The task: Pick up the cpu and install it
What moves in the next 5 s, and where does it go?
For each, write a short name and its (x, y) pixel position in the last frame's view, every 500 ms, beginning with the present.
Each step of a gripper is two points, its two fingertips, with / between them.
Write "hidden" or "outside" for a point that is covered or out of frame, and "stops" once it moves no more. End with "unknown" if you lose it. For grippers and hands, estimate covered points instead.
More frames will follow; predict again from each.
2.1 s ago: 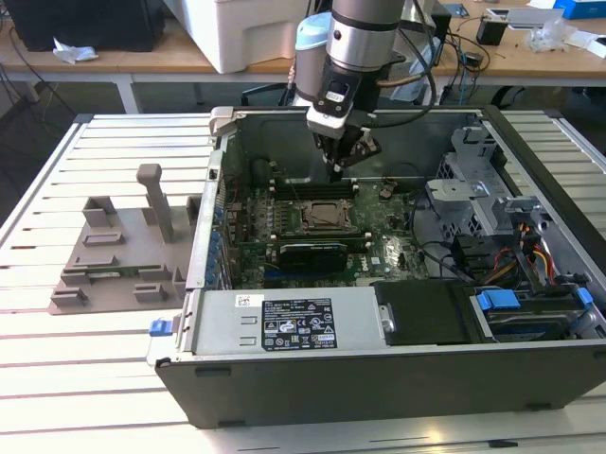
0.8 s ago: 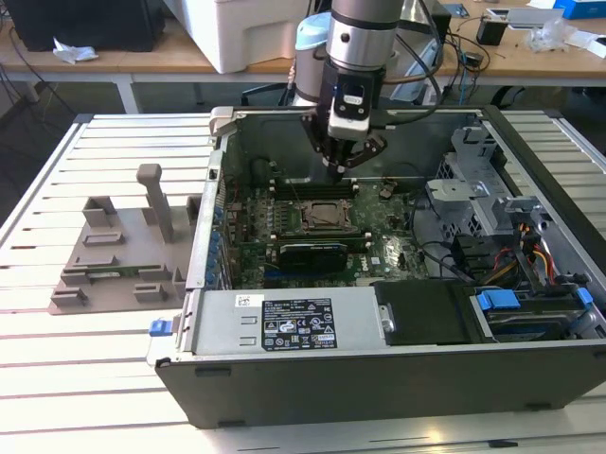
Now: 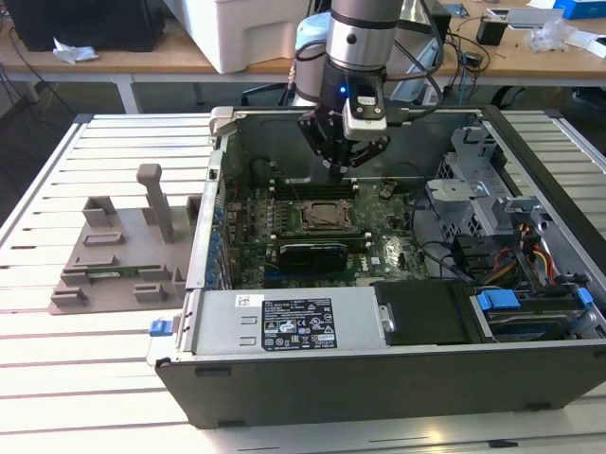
gripper: (333, 183)/(333, 183) (334, 183)/(334, 183) (335, 184)/(334, 184) (335, 184)/(335, 184) (336, 184)/(336, 184) (337, 184)/(337, 184) (336, 180)/(336, 180) (331, 179)/(331, 179) (310, 179)/(310, 179) (293, 178)/(292, 178) (282, 171)/(281, 171)

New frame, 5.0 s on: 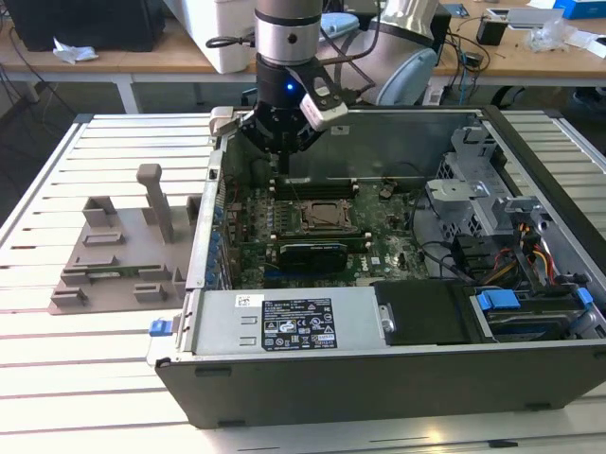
thin metal CPU socket lever: (294, 189) (294, 189) (296, 189) (297, 188) (301, 188) (310, 189) (320, 192) stops
gripper: (282, 171)/(281, 171) (279, 171)/(278, 171) (278, 173)/(277, 173) (286, 174)/(286, 174) (296, 174)/(296, 174) (316, 175)/(316, 175) (312, 183)/(311, 183) (310, 187)/(309, 187) (309, 191)/(309, 191) stops

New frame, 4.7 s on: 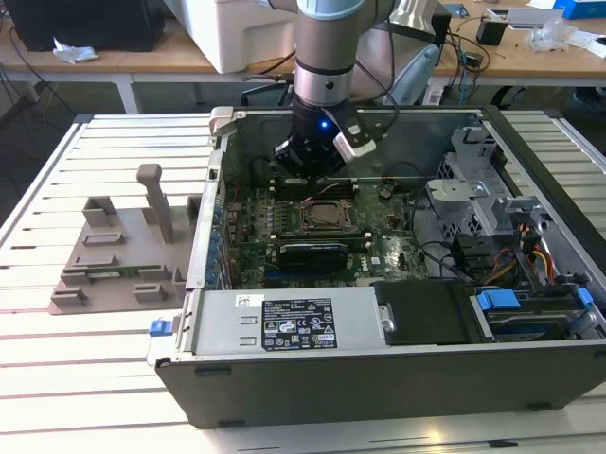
gripper: (309, 193)/(308, 193) (308, 191)/(308, 191) (312, 191)/(311, 191) (317, 192)/(316, 192) (322, 194)/(322, 194) (327, 195)/(327, 195) (330, 196)/(329, 196) stops

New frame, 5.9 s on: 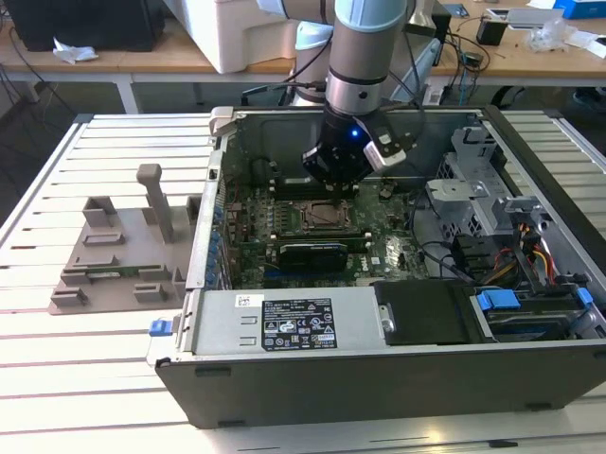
gripper: (334, 200)/(333, 200) (335, 209)/(335, 209) (336, 215)/(336, 215) (337, 214)/(336, 214) (337, 211)/(337, 211) (337, 208)/(337, 208) (338, 207)/(337, 207) (338, 205)/(337, 205) (339, 195)/(339, 195) (340, 188)/(340, 188) (340, 188)/(340, 188)

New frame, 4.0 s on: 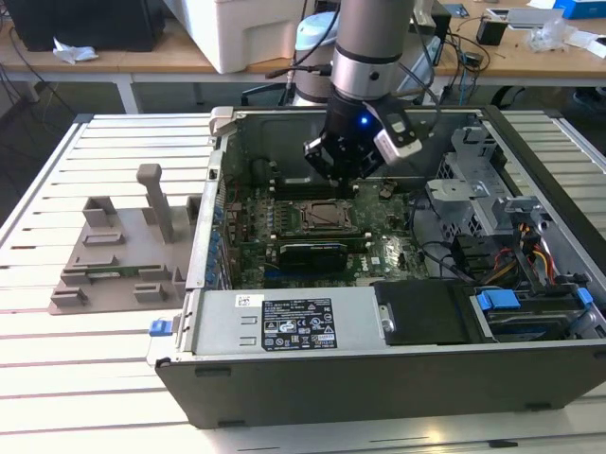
gripper: (339, 195)/(339, 195) (340, 188)/(340, 188) (340, 188)/(340, 188) (341, 198)/(341, 198) (343, 213)/(342, 213) (342, 221)/(342, 221) (334, 216)/(333, 216) (332, 220)/(332, 220) (332, 223)/(332, 223) (331, 227)/(331, 227) (330, 229)/(329, 229)

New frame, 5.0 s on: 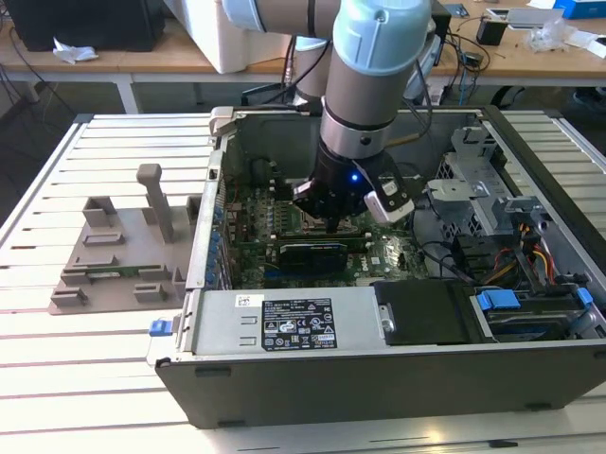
gripper: (330, 229)/(329, 229) (325, 226)/(324, 226) (306, 232)/(306, 232) (300, 232)/(300, 232) (298, 231)/(297, 231) (297, 230)/(297, 230) (297, 231)/(297, 231) (298, 228)/(297, 228) (309, 221)/(309, 221) (323, 220)/(323, 220) (328, 215)/(328, 215)

